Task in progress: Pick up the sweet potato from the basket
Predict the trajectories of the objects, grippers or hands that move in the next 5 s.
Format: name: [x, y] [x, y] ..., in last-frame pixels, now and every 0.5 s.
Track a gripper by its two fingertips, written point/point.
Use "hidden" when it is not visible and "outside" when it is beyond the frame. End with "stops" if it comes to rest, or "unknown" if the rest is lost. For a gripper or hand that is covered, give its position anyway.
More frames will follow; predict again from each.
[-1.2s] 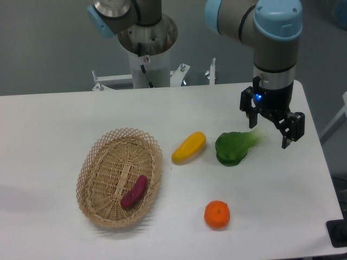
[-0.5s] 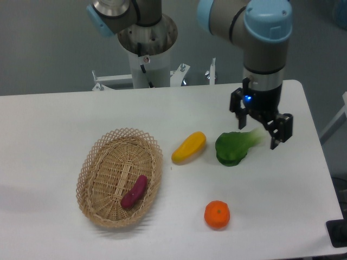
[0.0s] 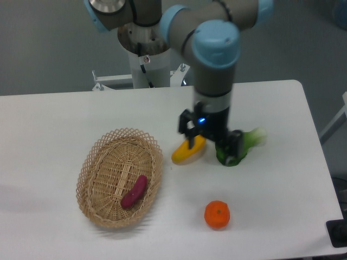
purple sweet potato: [134, 192] [134, 192] [134, 192] [134, 192] [134, 192] [133, 191] [133, 191] [137, 194] [173, 194] [223, 177] [248, 165]
gripper: [229, 159]/[196, 145] [166, 179]/[138, 164] [149, 185]/[121, 173] [142, 193]/[116, 180] [139, 198]/[114, 185] [143, 200]/[118, 188] [134, 199]/[127, 195] [135, 202]/[130, 199] [172, 209]/[166, 206] [230, 185]/[224, 183] [261, 168]/[255, 165]

